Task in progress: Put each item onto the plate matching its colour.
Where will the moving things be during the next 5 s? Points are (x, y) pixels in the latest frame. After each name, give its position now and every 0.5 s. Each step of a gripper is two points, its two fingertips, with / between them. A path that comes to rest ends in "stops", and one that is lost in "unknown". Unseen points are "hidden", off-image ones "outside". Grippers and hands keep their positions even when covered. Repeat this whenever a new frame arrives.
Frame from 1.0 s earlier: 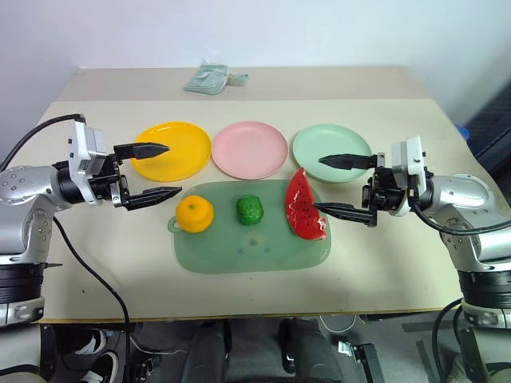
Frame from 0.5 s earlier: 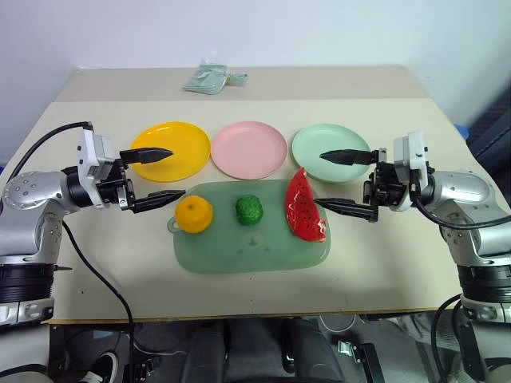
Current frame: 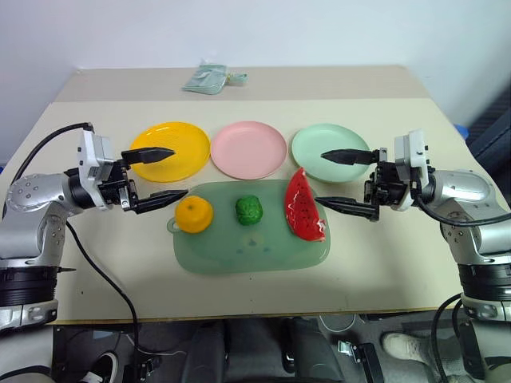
orange: (194, 214) (194, 214) (184, 170) (173, 126) (167, 137) (161, 148) stops
red watermelon slice: (305, 208) (305, 208) (305, 208) (305, 208) (305, 208) (305, 208) (305, 208) (305, 208) (304, 209) (296, 190) (278, 142)
left gripper: (176, 152)/(189, 191) (196, 184)/(203, 219) (179, 149)/(197, 174) (162, 114)/(191, 128) (169, 114)/(194, 131) (180, 109)/(202, 133) (202, 144)/(213, 175) (210, 163)/(218, 197) (210, 162)/(219, 196) (211, 155)/(222, 189) (210, 143)/(224, 176)
right gripper: (320, 156)/(314, 199) (321, 164)/(317, 209) (320, 148)/(311, 189) (319, 131)/(304, 170) (321, 124)/(302, 159) (323, 125)/(303, 161) (317, 147)/(294, 173) (324, 164)/(300, 182) (312, 188)/(293, 201) (299, 181)/(289, 187) (284, 134)/(275, 140)

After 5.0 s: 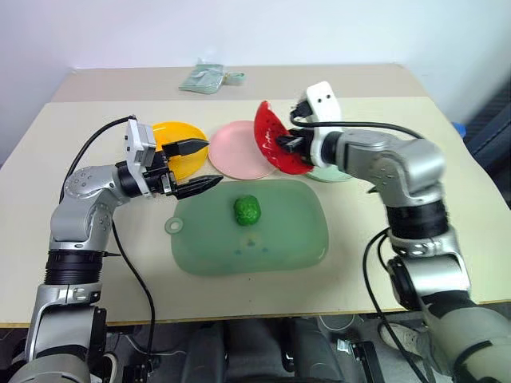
red watermelon slice: (278, 142) (251, 132) (248, 131) (241, 137) (233, 143) stops
bumpy green lime: (250, 210) (250, 210) (250, 210) (250, 210) (250, 210) (252, 205) (263, 180) (273, 154) (302, 137) (314, 149) (319, 153)
left gripper: (210, 143)/(224, 176) (196, 144)/(214, 177) (193, 149)/(210, 181) (194, 150)/(210, 183) (195, 150)/(210, 184) (196, 154)/(210, 188) (196, 160)/(208, 195) (195, 166)/(206, 203) (199, 161)/(212, 195) (202, 159)/(215, 194) (204, 157)/(217, 191)
right gripper: (284, 134)/(275, 140) (257, 124)/(250, 130) (256, 121)/(248, 129) (258, 115)/(244, 133) (260, 108)/(241, 136) (257, 134)/(241, 167) (267, 137)/(250, 163) (277, 141)/(259, 159) (309, 118)/(285, 133) (324, 108)/(297, 124) (331, 105)/(301, 121)

